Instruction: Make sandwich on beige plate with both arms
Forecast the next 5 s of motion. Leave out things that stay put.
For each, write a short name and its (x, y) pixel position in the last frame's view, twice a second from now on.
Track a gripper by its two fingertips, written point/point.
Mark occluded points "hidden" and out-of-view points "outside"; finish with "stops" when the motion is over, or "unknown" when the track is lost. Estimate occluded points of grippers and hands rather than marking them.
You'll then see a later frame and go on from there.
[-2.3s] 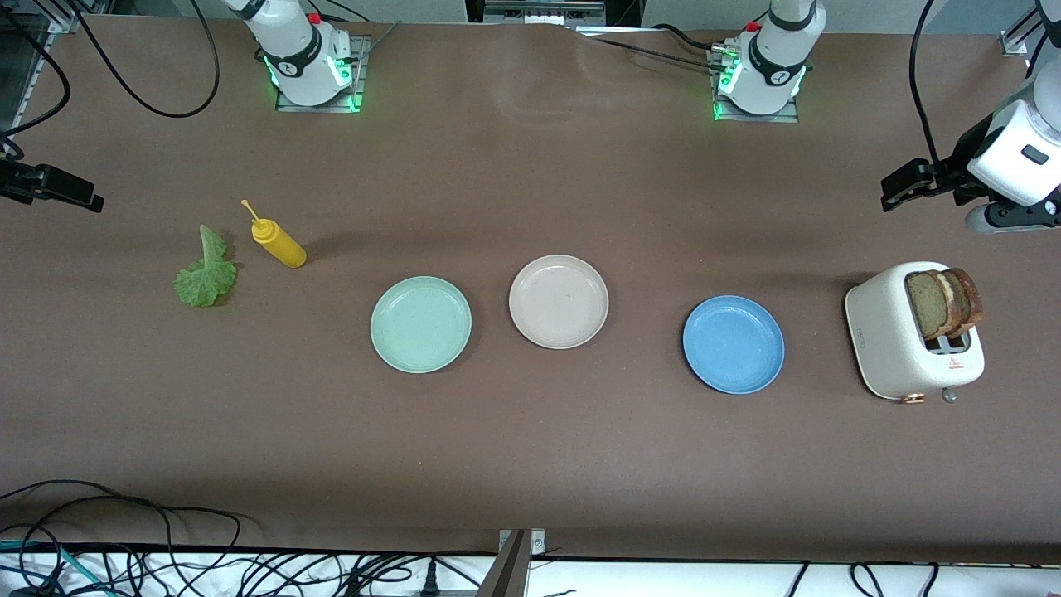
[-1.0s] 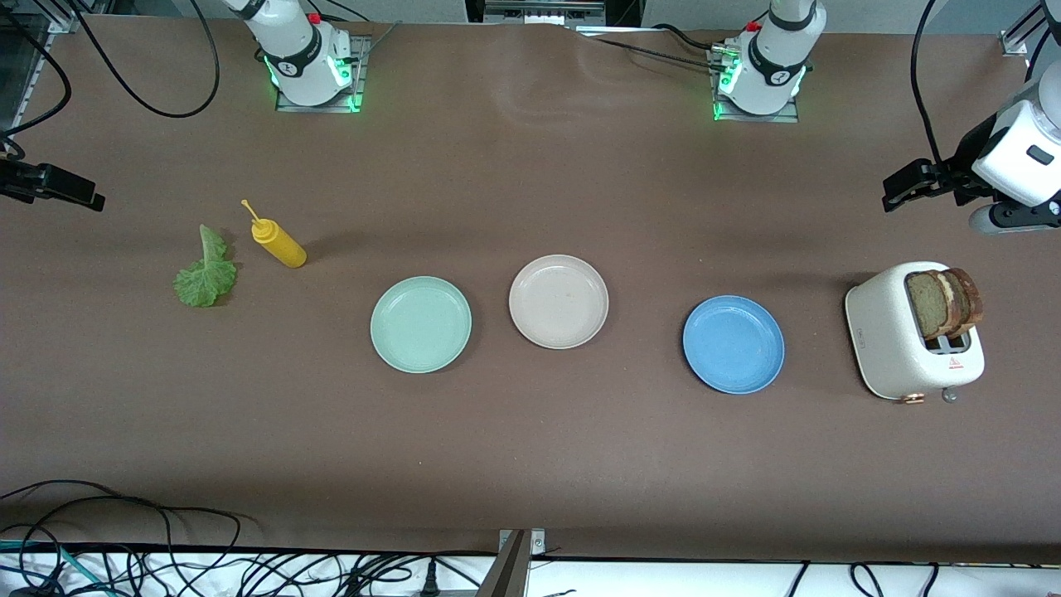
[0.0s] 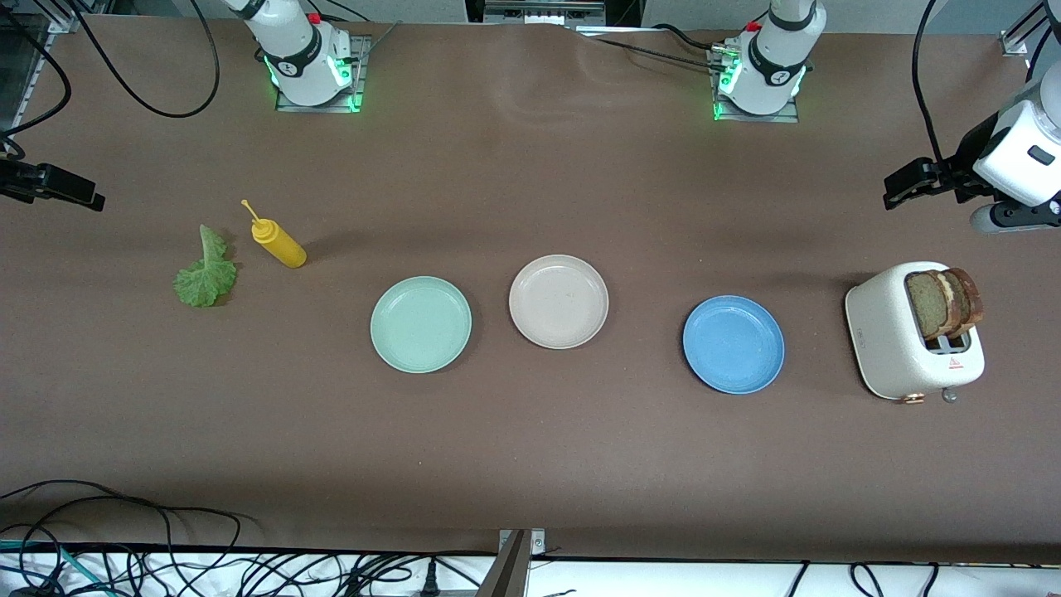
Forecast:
robot's left gripper: (888, 202)/(955, 196) (889, 202)/(955, 196) (888, 202)/(954, 196) (885, 203)/(950, 198) (925, 228)/(983, 217) (941, 242)/(997, 232) (917, 270)/(972, 263) (906, 299)/(958, 295) (901, 298)/(949, 294) (918, 296)/(929, 295) (937, 287)/(944, 286)

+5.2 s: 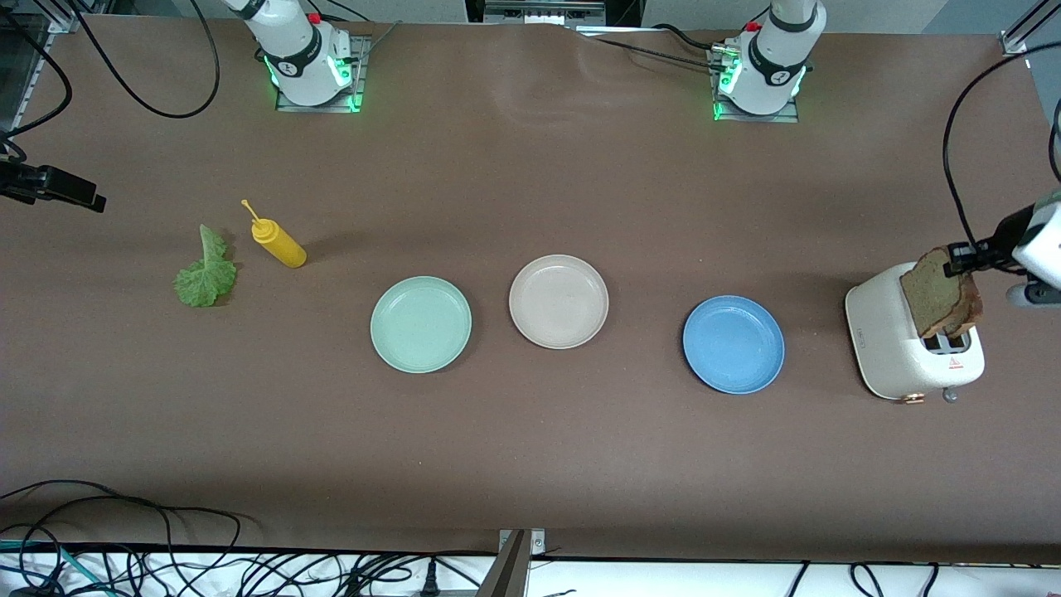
bread slice: (930, 292) (824, 283) (718, 274) (614, 266) (567, 273) (556, 284) (553, 291) (552, 293) (559, 299) stops
robot's left gripper: (947, 270)/(953, 270) (897, 253)/(902, 253) (746, 254)/(750, 255) (633, 253)/(635, 254) (577, 261)/(579, 262) (569, 272)/(571, 273) (565, 280)/(567, 281) (564, 283)/(567, 283) (575, 294)/(591, 297) (592, 314)/(618, 316) (670, 346)/(694, 346)
robot's right gripper: (36, 198)/(100, 206) (36, 198)/(100, 206) (36, 198)/(100, 206) (34, 198)/(97, 206) (34, 198)/(97, 206) (60, 216)/(118, 225) (110, 244)/(162, 252) (140, 236)/(187, 242) (159, 251)/(203, 255) (170, 256)/(212, 259) (189, 256)/(202, 256)

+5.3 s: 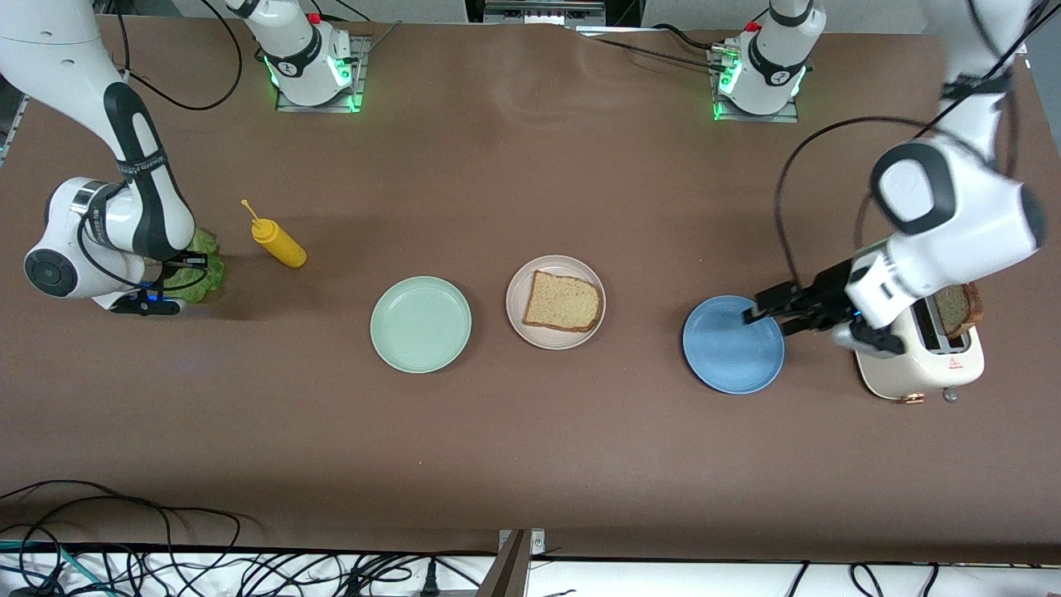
green lettuce leaf: (196, 269) (194, 270) (196, 270) (194, 270) (194, 270) (188, 272) (169, 270) (199, 277) (320, 293) (460, 307) (540, 308)
robot's left gripper: (745, 318)/(781, 330) (874, 235)/(935, 255) (941, 161)/(1017, 180) (892, 164)/(965, 168) (914, 173)/(987, 173) (928, 177)/(1000, 176) stops
robot's right gripper: (195, 256)/(196, 256) (166, 257)/(167, 257) (170, 260)/(175, 260) (170, 265)/(198, 266) (182, 264)/(208, 265) (192, 265)/(197, 265) (173, 263)/(178, 263) (182, 275)/(188, 274) (309, 280)/(314, 278) (461, 305)/(465, 302) (541, 302)/(544, 299)

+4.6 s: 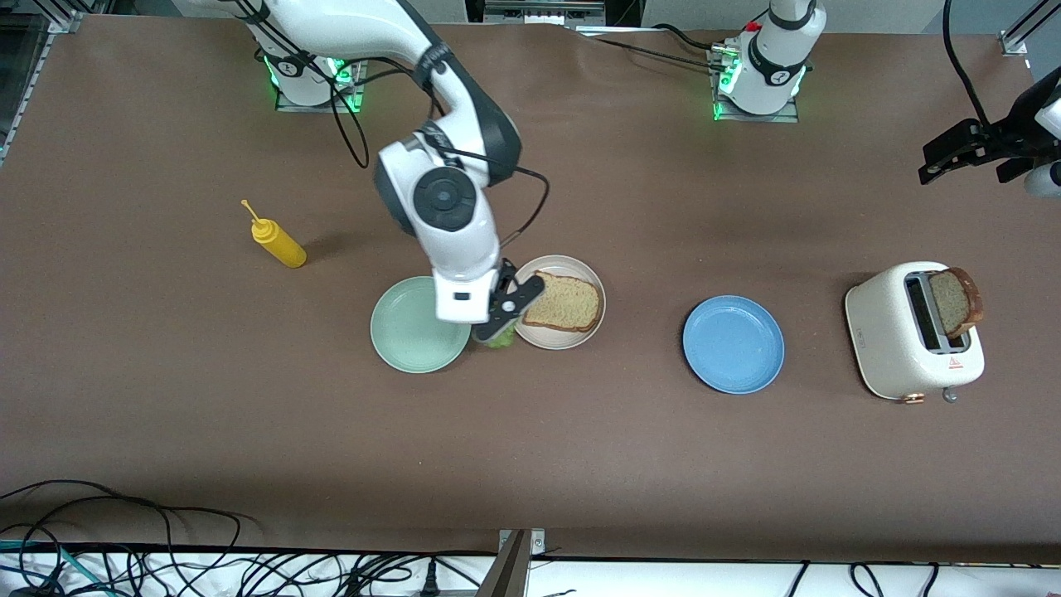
green lettuce leaf: (489, 310) (555, 307) (555, 305) (564, 310) stops
robot's right gripper: (482, 310)/(485, 307) (548, 299)/(551, 296) (551, 299)/(554, 296) (550, 306)/(565, 286) (540, 314)/(567, 280) (452, 314)/(492, 280) (292, 302)/(350, 278) (235, 308)/(298, 290) (199, 315)/(260, 301) (188, 311)/(241, 298) (181, 288)/(229, 273)

